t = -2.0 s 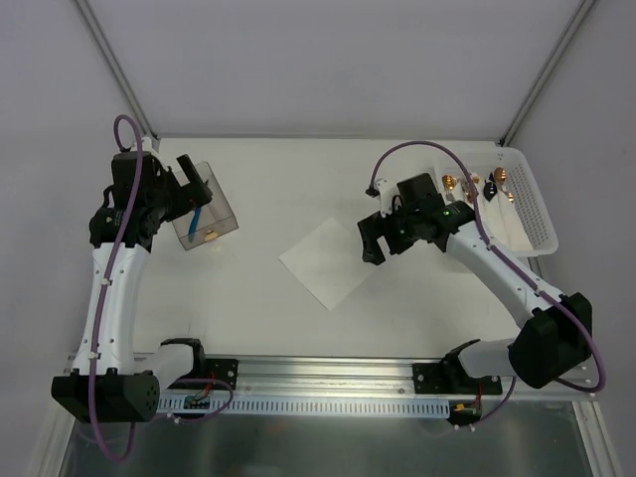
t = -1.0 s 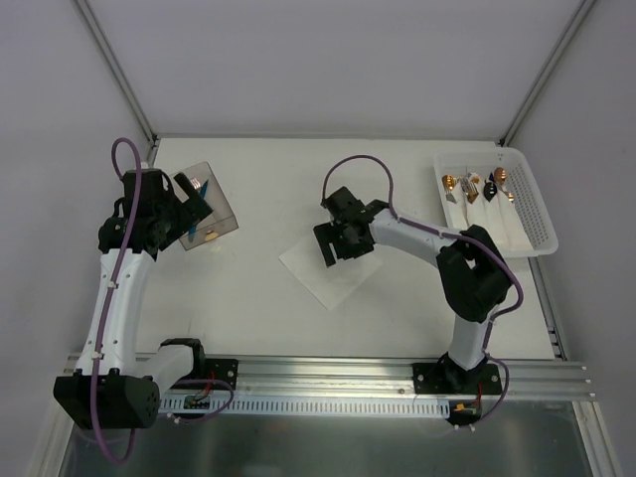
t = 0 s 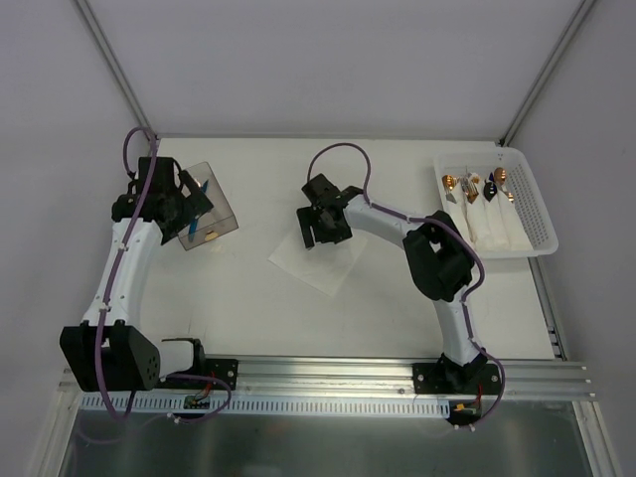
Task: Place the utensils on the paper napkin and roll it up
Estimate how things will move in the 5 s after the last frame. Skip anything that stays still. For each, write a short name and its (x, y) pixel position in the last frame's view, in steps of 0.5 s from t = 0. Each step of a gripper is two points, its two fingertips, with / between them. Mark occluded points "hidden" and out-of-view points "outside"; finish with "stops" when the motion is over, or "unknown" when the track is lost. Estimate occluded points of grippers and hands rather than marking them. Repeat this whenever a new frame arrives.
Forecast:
blue knife: (198, 211) (198, 211) (198, 211) (198, 211) (198, 210) (200, 205) (202, 211) (202, 211) (201, 210) (199, 210) (190, 189)
robot's left gripper: (177, 232)/(207, 210) (177, 192)/(200, 183) (188, 202)/(204, 198) (191, 211)/(206, 208) (197, 212)/(201, 212) (198, 207)/(202, 206) (194, 194)/(195, 193) (193, 208)/(202, 206) (196, 217)/(203, 216) (199, 216)/(201, 215) (188, 182)/(189, 181)
robot's right gripper: (310, 247)/(334, 242) (320, 210)/(350, 203) (366, 218)/(395, 216) (368, 218)/(396, 217) (372, 216)/(400, 216) (371, 217)/(399, 217) (371, 217)/(399, 217) (371, 219)/(399, 220) (371, 219)/(399, 220) (371, 222)/(398, 223) (363, 216)/(380, 216)

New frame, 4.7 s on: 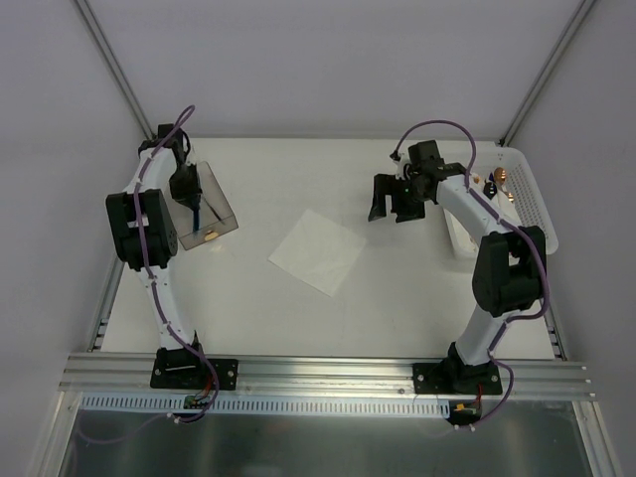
blue knife: (197, 203) (186, 181) (181, 168) (195, 177) (236, 187) (298, 204) (325, 223) (325, 233) (325, 237) (327, 239) (328, 242)
robot's left gripper: (197, 207)/(198, 207) (186, 176)/(187, 175) (183, 174)/(185, 173) (194, 183)/(196, 182) (234, 190)/(236, 189) (311, 210)/(313, 210) (329, 234)/(330, 233) (323, 241)/(324, 241) (325, 242)/(326, 242) (327, 245)/(328, 245) (328, 249)/(330, 249)
robot's right gripper: (370, 219)/(396, 220) (351, 221)/(363, 220) (349, 238)/(353, 238) (356, 255)/(357, 255) (342, 237)/(362, 246) (382, 206)/(409, 217) (393, 212)/(421, 222) stops

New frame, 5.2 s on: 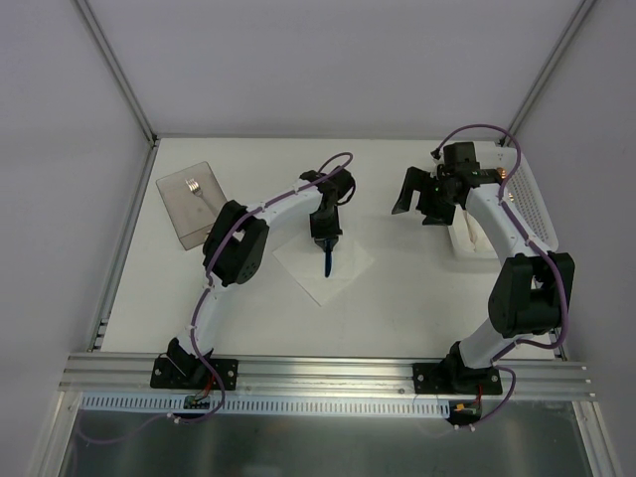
silver fork: (204, 199) (204, 199) (204, 199) (204, 199) (204, 199) (204, 200) (203, 200) (192, 168) (288, 198) (314, 225) (315, 241)
robot's left gripper: (327, 250)/(331, 250) (324, 249)/(335, 248) (281, 179)/(293, 175) (187, 180)/(195, 174) (201, 196)/(208, 190) (202, 206)/(210, 201) (205, 205)/(206, 204) (188, 166)/(189, 165) (287, 188)/(288, 188) (320, 226)/(321, 226) (317, 243)/(318, 243)

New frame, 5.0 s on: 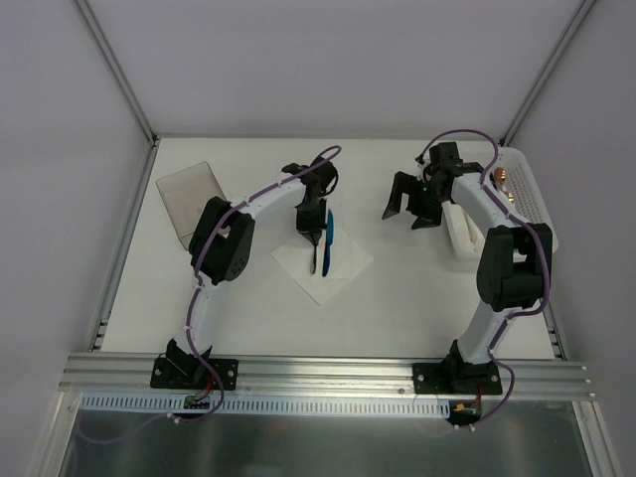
robot's left gripper: (317, 244)/(318, 244) (318, 242)/(319, 242) (320, 243)/(321, 243) (320, 245)/(323, 245) (320, 245)/(323, 245) (291, 240)/(304, 238) (284, 261)/(291, 262) (276, 255)/(284, 254) (266, 259)/(276, 256) stops
robot's right gripper: (385, 218)/(412, 227) (385, 218)/(412, 227) (385, 218)/(412, 227) (385, 218)/(412, 227) (385, 218)/(412, 227) (382, 222)/(408, 231) (364, 253)/(380, 250) (349, 301)/(356, 274) (333, 307)/(333, 277) (321, 308)/(319, 280) (325, 288)/(329, 262)

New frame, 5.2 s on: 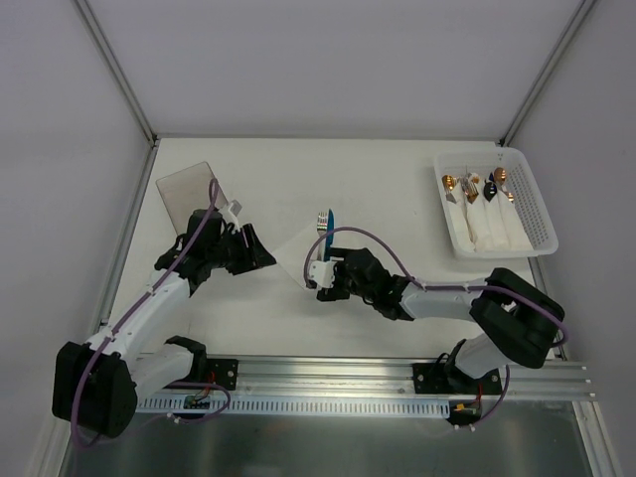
robot's left gripper: (263, 263)/(274, 260) (267, 263)/(276, 261) (265, 262)/(273, 261) (263, 267)/(272, 265) (263, 267)/(272, 265) (263, 264)/(272, 262) (268, 253)/(277, 250) (296, 256)/(299, 254) (308, 258)/(310, 257) (311, 260)/(312, 259) (310, 263)/(312, 262)
robot's right gripper: (327, 280)/(332, 254) (329, 278)/(333, 257) (324, 310)/(324, 294) (324, 307)/(324, 292) (320, 305)/(320, 300) (321, 283)/(321, 283) (324, 258)/(324, 258) (324, 251)/(324, 251) (325, 250)/(325, 250) (325, 251)/(325, 251) (332, 222)/(335, 218)

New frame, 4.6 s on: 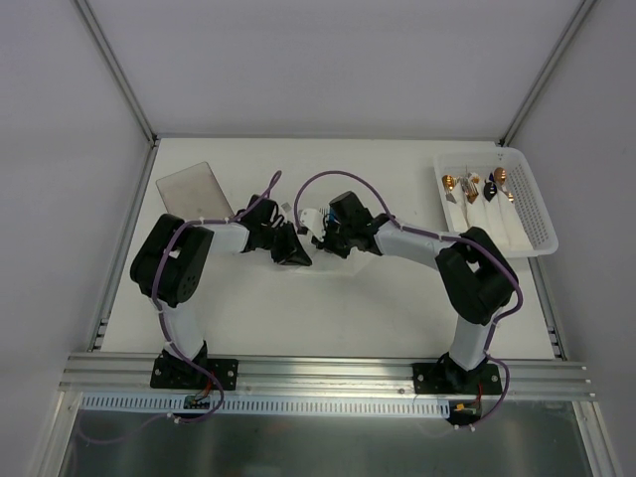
robot's right gripper: (326, 250)/(326, 249) (344, 212)/(348, 208) (364, 248)/(373, 247) (344, 253)/(348, 252) (336, 261)/(340, 260) (337, 265)/(339, 265) (337, 261)/(343, 260) (362, 244)/(373, 243) (358, 248)/(374, 248) (346, 251)/(358, 255) (343, 247)/(349, 250)

